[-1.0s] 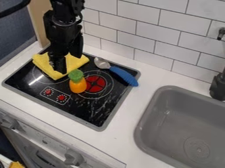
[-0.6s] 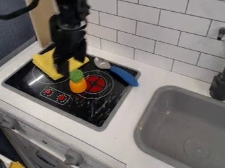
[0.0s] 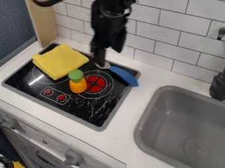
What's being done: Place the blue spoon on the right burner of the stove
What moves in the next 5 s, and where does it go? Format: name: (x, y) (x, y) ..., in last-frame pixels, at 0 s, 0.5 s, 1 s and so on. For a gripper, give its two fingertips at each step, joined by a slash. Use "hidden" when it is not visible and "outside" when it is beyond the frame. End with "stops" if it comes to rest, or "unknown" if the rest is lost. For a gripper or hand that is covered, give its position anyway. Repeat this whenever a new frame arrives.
blue-handled spoon: (117, 72) (117, 72) (117, 72) (117, 71) (117, 72) (112, 71) (102, 66) (94, 85) (92, 99) (96, 93) (103, 84)
orange toy pineapple with green top: (77, 82) (77, 82) (77, 82) (77, 82) (77, 82) (77, 82) (77, 82) (77, 82) (78, 80) (83, 74) (90, 65)
black robot gripper: (100, 66)/(118, 52) (116, 71)/(132, 60) (118, 80)/(133, 69) (121, 82)/(132, 74) (123, 82)/(131, 75) (118, 81)/(126, 74) (110, 78)/(118, 71) (104, 96)/(111, 89) (101, 110)/(108, 102) (105, 103)/(112, 96) (112, 94)/(119, 87)

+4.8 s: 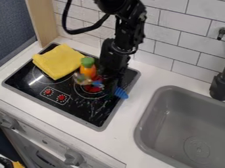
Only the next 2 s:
blue-handled spoon: (101, 86) (107, 81) (108, 78) (108, 86) (109, 90)
orange toy pineapple with green top: (88, 68) (92, 61) (95, 57) stops
black robot gripper: (110, 95)/(117, 88) (115, 91)/(122, 84) (116, 88)/(123, 81) (116, 96)/(123, 88) (116, 100)/(123, 93)

